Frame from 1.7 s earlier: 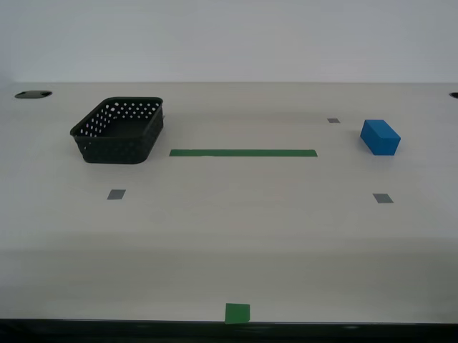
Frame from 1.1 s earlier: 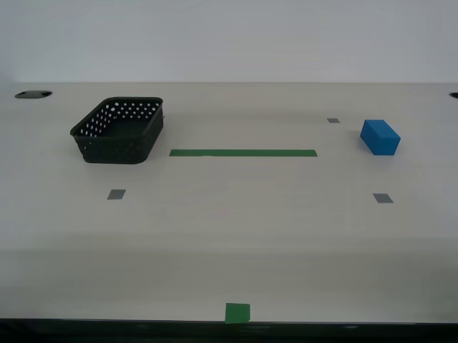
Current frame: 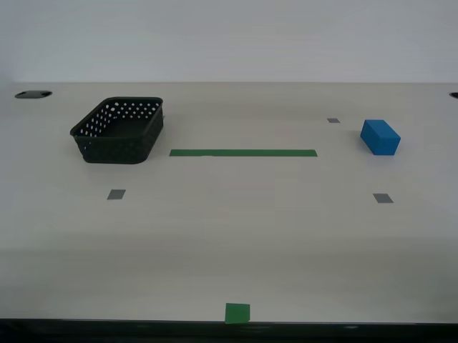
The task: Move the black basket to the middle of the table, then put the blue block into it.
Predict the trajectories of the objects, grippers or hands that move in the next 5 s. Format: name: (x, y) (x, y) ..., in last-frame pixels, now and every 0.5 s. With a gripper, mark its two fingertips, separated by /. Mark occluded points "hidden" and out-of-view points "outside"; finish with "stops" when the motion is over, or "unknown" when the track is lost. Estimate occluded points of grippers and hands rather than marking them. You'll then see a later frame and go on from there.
black perforated basket: (119, 130) (119, 130) (119, 130) (119, 130) (119, 130) (121, 129) (123, 127) (157, 123) (214, 120) (240, 126) (245, 141)
left gripper: outside outside (63, 72)/(66, 71) (74, 98)/(77, 97) (81, 86)/(84, 85) (88, 102)/(91, 101) (94, 118)/(98, 118) (130, 116)/(134, 116) (184, 110)/(188, 110) (207, 110)/(217, 110) (209, 89)/(226, 92)
right gripper: outside outside (429, 60)/(432, 61) (416, 68)/(419, 69) (414, 61)/(418, 63) (414, 61)/(418, 62) (414, 60)/(417, 62) (413, 61)/(417, 62) (413, 67)/(417, 69) (413, 75)/(417, 76) (407, 75)/(411, 76)

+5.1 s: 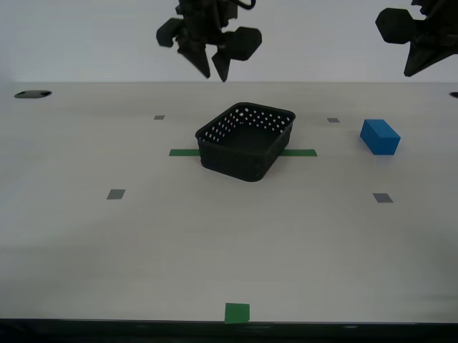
blue block: (380, 137) (380, 137) (380, 137) (380, 137) (378, 127) (350, 74) (259, 51) (251, 68) (243, 129) stops
left gripper: (208, 78)/(224, 81) (182, 39)/(186, 39) (172, 41)/(175, 40) (163, 42)/(167, 41) (158, 41)/(162, 41) (134, 41)/(137, 40) (115, 41)/(119, 41) stops
right gripper: (404, 75)/(408, 76) (393, 74)/(396, 75) (376, 104)/(395, 106) (364, 132)/(393, 133) (364, 134)/(392, 131) (335, 82)/(368, 82) (244, 60)/(278, 62) (238, 78)/(270, 78) (231, 80)/(263, 84) stops

